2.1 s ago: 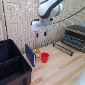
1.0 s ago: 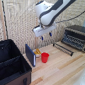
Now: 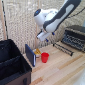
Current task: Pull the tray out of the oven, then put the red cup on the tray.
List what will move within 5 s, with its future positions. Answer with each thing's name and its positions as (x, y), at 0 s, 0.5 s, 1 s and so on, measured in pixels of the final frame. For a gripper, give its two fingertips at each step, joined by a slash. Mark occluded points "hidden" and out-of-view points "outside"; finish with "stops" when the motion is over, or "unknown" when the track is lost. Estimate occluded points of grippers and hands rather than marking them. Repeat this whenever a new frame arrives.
gripper: (53, 35)/(48, 40) (55, 34)/(50, 40) (59, 34)/(55, 40) (62, 33)/(59, 39) (64, 33)/(61, 39) (68, 35)/(65, 40) (72, 36)/(69, 41) (75, 37)/(71, 42) (75, 38)/(72, 42) (74, 39)/(74, 40) (70, 41)/(70, 41)

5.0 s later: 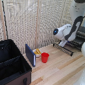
metal oven tray: (76, 39) (73, 40) stops
gripper: (70, 41)/(70, 41) (66, 44)/(66, 44) (66, 43)/(64, 46) (66, 39)/(62, 44) (68, 36)/(63, 41) (69, 35)/(63, 40) (68, 37)/(61, 41) (67, 39)/(59, 42) (60, 41)/(52, 41) (53, 43)/(45, 43) (52, 46)/(44, 46)

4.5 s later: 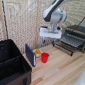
red cup: (45, 57) (45, 57) (45, 57) (45, 57) (45, 57) (45, 57) (46, 54) (46, 45) (46, 37) (48, 32) (53, 30)
gripper: (53, 43)/(45, 43) (52, 46)/(44, 46) (52, 49)/(44, 49) (53, 54)/(45, 55) (54, 56)/(47, 58) (52, 57)/(49, 58) (49, 54)/(49, 54) (50, 44)/(50, 44) (50, 36)/(49, 36) (51, 33)/(50, 33) (57, 30)/(56, 30)

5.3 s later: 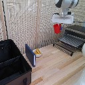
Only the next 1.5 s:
red cup: (57, 28) (62, 31) (66, 34) (70, 37)
gripper: (61, 30)/(60, 30) (67, 30)/(67, 30) (73, 33)/(73, 33) (74, 38)/(74, 38)

